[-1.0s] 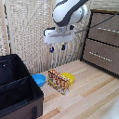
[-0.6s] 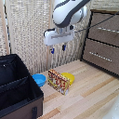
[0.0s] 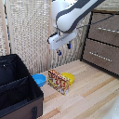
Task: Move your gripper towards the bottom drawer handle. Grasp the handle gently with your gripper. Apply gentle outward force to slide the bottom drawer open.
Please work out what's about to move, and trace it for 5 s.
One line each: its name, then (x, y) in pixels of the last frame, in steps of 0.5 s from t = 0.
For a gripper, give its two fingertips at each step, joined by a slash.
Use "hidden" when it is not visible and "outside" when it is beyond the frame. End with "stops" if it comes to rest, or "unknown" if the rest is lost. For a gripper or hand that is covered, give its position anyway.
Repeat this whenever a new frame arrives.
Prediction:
brown fabric drawer with metal handle: (103, 57) (103, 57) (103, 57) (103, 57) (103, 57) (103, 57) (103, 57) (103, 57) (102, 57) (102, 58) (102, 59)
gripper: (69, 48)/(60, 53) (73, 47)/(65, 54) (78, 45)/(72, 53) (85, 44)/(79, 53) (88, 46)/(84, 55) (91, 49)/(88, 58) (96, 52)/(93, 60) (102, 52)/(99, 60) (102, 54)/(100, 60) (101, 56)/(101, 57) (94, 59)/(94, 60)

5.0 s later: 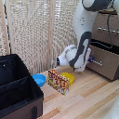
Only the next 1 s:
brown fabric drawer with metal handle: (102, 59) (100, 60) (100, 60)
gripper: (94, 59)/(94, 60) (87, 61)/(86, 62) (85, 57)/(84, 63)

